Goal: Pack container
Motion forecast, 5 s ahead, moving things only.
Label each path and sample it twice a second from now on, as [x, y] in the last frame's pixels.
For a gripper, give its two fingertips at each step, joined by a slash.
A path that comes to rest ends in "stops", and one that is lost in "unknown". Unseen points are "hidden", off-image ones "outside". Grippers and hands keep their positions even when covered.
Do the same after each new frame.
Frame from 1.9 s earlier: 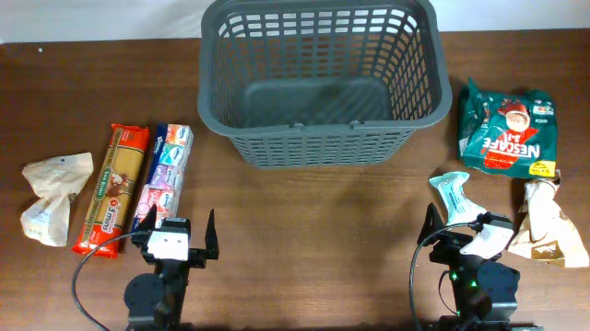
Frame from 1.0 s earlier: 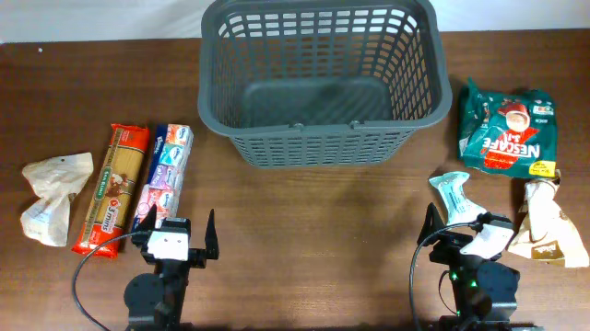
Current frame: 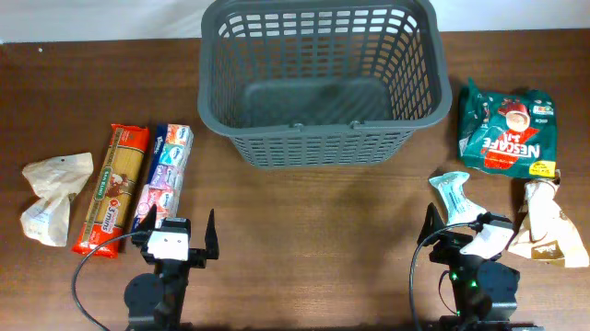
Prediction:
green Nescafe coffee bag: [508, 131] [508, 131] [508, 131] [508, 131] [508, 131] [508, 131] [508, 131] [507, 130] [510, 128] [532, 131] [521, 88]
robot's left gripper: [159, 207]/[210, 211] [160, 208]/[210, 211] [134, 197]/[186, 195] [58, 164]/[114, 149] stops
robot's right gripper: [432, 206]/[476, 216] [416, 209]/[456, 213] [426, 192]/[472, 201] [460, 124]/[517, 135] [542, 111]/outside [491, 125]/[534, 136] [470, 115]/[515, 113] [469, 131]/[512, 133] [492, 130]/[494, 130] [521, 128]/[523, 129] [556, 79]/[558, 79]

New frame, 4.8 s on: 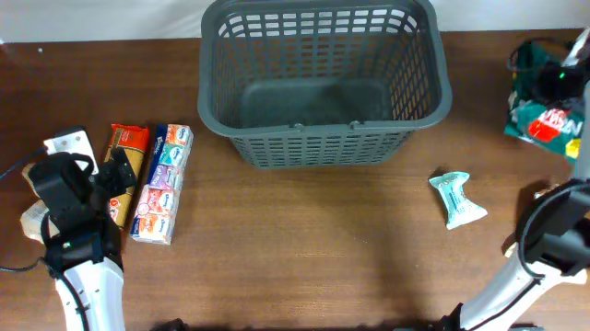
green Nescafe coffee bag: [548, 103] [481, 66] [405, 48] [332, 57] [329, 67] [333, 90] [331, 99] stops
robot's right gripper: [543, 98]/[544, 98] [536, 29]/[539, 30] [372, 17]/[375, 15] [335, 48]/[337, 47] [336, 70]/[338, 69] [336, 80]/[342, 76] [344, 44]/[370, 30] [546, 14]/outside [549, 169]/outside [541, 213]/[584, 238] [521, 223]/[562, 241]

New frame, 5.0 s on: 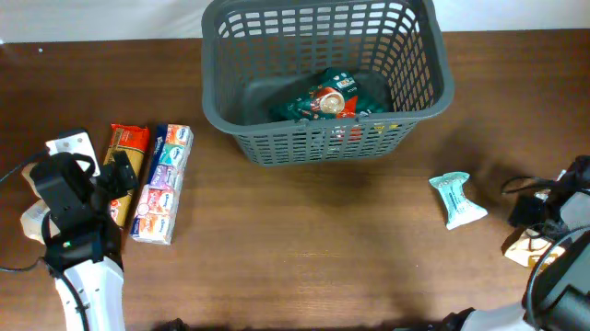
cream and brown pouch: [548, 234] [546, 226] [571, 158] [478, 56] [364, 36] [343, 68] [340, 89] stops
robot's right gripper: [520, 223]/[560, 241] [542, 229]/[543, 230] [581, 144]/[581, 144] [507, 17]/[507, 17] [358, 23]/[358, 23] [345, 72]/[360, 59] [424, 25]/[462, 11] [540, 123]/[588, 134] [467, 182]/[506, 183] [428, 202]/[460, 194] [449, 194]/[452, 193]

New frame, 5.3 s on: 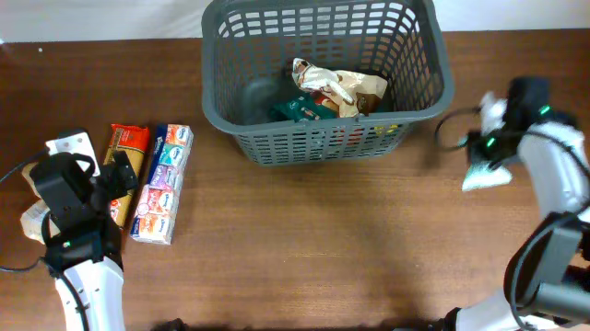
small light teal packet: [483, 162] [489, 39] [365, 42] [348, 72] [371, 79] stops
robot's left gripper: [61, 171]/[114, 155] [61, 171]/[114, 155] [61, 171]/[114, 155] [61, 171]/[115, 155] [61, 171]/[114, 155] [61, 171]/[114, 155] [61, 171]/[114, 155] [102, 175]/[151, 166] [92, 169]/[143, 159] [131, 159]/[175, 161] [150, 175]/[190, 180]
robot's right gripper: [476, 153]/[479, 153] [473, 14]/[477, 13] [352, 32]/[354, 30] [337, 66]/[338, 64] [328, 65]/[353, 46] outside [571, 20]/outside [561, 30]/outside stops

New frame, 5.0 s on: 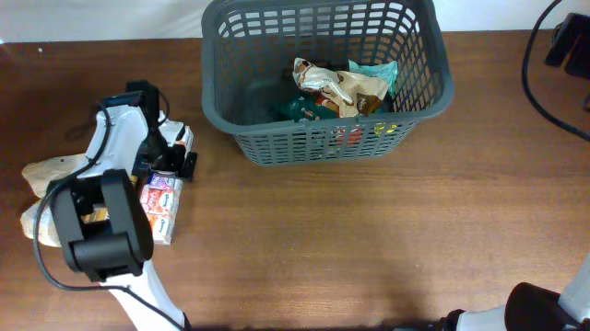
multicoloured tissue multipack: [162, 184] [163, 182] [155, 149] [160, 47] [296, 39] [312, 61] [301, 73] [292, 79] stops
robot's left gripper: [150, 175]/[190, 180] [168, 182]/[170, 182] [147, 135]/[153, 135] [168, 20]/[176, 26] [302, 28]/[302, 38] [315, 62]/[316, 69] [295, 44]/[306, 81] [154, 16]/[199, 61] [81, 142]/[129, 152] [87, 169]/[128, 174] [104, 185]/[140, 189]

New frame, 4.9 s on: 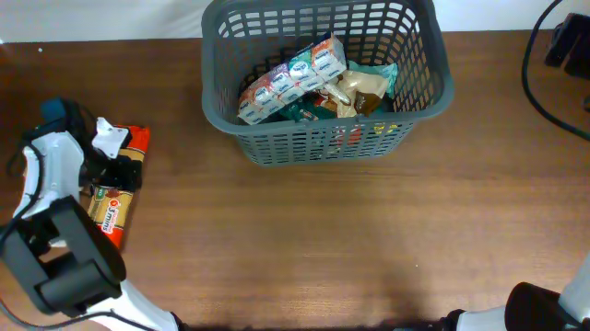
red and gold spaghetti packet: [112, 190] [111, 188] [110, 187] [115, 181] [124, 90] [143, 14] [313, 26] [308, 80] [306, 102] stops
robot's left gripper: [103, 181]/[140, 185] [102, 195]/[135, 196] [109, 195]/[118, 195] [118, 185]/[120, 185] [124, 89]/[126, 90] outside [310, 27]/[310, 29] [298, 51]/[305, 83] [263, 25]/[280, 62] [34, 64]/[87, 88] [52, 183]/[83, 169]

